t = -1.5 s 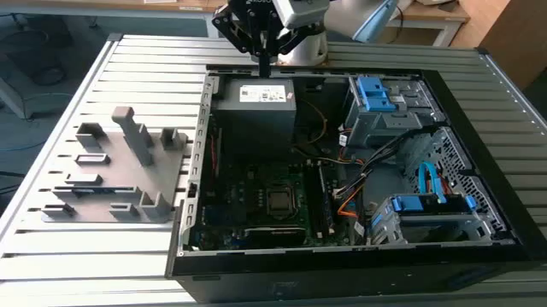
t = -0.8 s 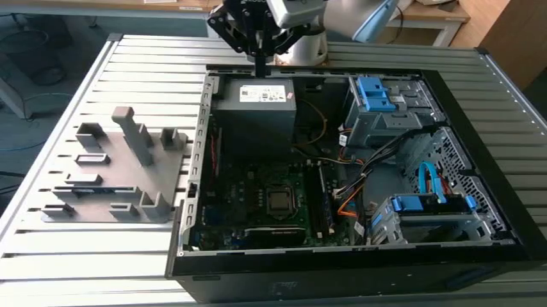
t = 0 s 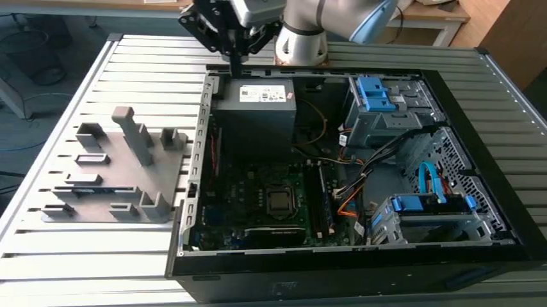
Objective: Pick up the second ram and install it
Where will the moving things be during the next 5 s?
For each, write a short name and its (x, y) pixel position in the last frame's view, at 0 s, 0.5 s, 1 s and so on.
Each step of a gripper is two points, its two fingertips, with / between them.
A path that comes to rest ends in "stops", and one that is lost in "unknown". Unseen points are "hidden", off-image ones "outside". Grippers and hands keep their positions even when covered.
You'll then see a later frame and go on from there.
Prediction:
gripper: (238, 74)/(238, 74) (224, 74)/(224, 74) (216, 74)/(215, 74) (209, 74)/(209, 74) (202, 75)/(201, 75) (193, 75)/(192, 75) (186, 75)/(185, 75) (179, 75)/(179, 75) (173, 75)/(173, 75) (168, 75)/(168, 75) (163, 75)/(163, 75)

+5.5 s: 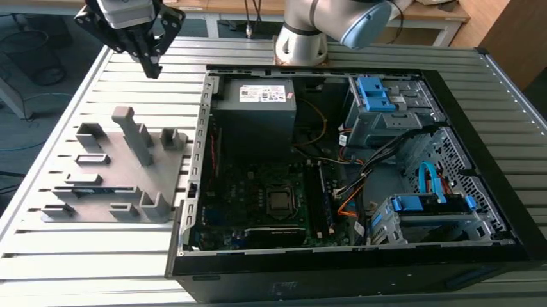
gripper: (156, 75)/(155, 75) (149, 75)/(148, 75) (142, 75)/(142, 75) (135, 75)/(135, 75) (129, 76)/(128, 76) (123, 76)/(122, 76) (118, 76)/(118, 76) (113, 76)/(113, 76) (110, 77)/(110, 77) (106, 77)/(106, 77) (103, 78)/(102, 78)

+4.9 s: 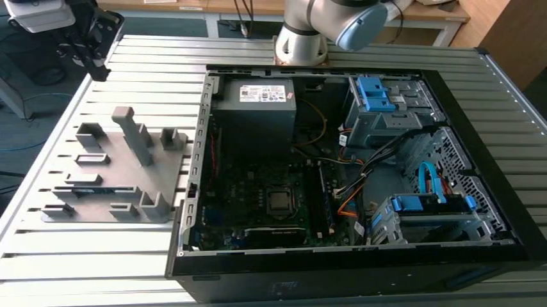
gripper: (103, 78)/(103, 78) (99, 79)/(99, 79) (94, 82)/(94, 82) (89, 88)/(89, 88) (85, 92)/(85, 92) (82, 96)/(82, 96) (82, 100)/(82, 100) (82, 103)/(82, 103) (82, 106)/(82, 106) (82, 109)/(82, 109) (82, 111)/(82, 111)

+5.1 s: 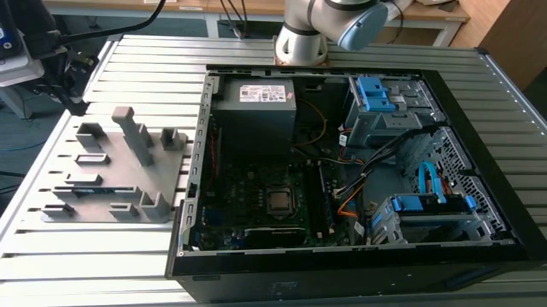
gripper: (82, 112)/(82, 112) (82, 114)/(82, 114) (82, 116)/(82, 116) (82, 118)/(81, 118) (82, 120)/(82, 120) (82, 122)/(82, 122) (83, 125)/(83, 125) (84, 127)/(84, 127) (85, 129)/(85, 129) (85, 129)/(85, 129) (81, 130)/(80, 130)

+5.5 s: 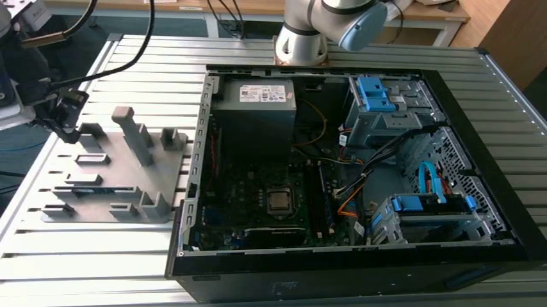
gripper: (74, 140)/(74, 140) (76, 146)/(76, 146) (79, 150)/(79, 150) (82, 153)/(82, 153) (85, 156)/(85, 156) (87, 159)/(87, 159) (89, 163)/(89, 163) (87, 171)/(87, 171) (89, 175)/(89, 175) (93, 178)/(93, 178) (97, 180)/(97, 180)

